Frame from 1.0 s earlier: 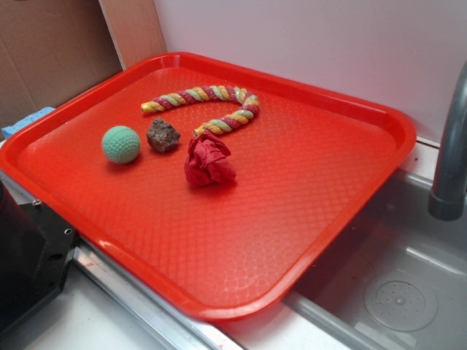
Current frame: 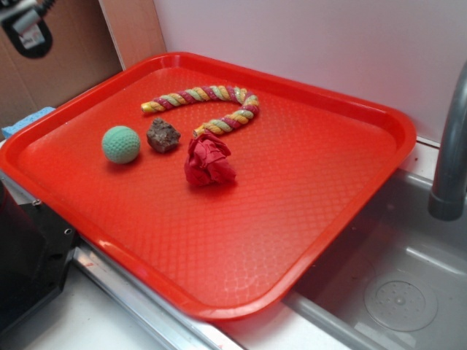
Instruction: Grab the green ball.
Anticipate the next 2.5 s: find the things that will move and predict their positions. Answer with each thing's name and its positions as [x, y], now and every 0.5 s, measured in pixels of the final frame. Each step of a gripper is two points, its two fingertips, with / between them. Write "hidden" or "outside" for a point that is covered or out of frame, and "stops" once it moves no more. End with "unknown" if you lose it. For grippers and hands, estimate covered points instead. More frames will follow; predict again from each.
green dimpled ball: [121, 144] [121, 144] [121, 144] [119, 143] [108, 136] [100, 131]
robot's right gripper: [22, 22]/[44, 43] [64, 61]/[82, 88] [90, 106]/[110, 136] [116, 137]/[133, 167] [115, 147]/[127, 166] [99, 120]/[114, 134]

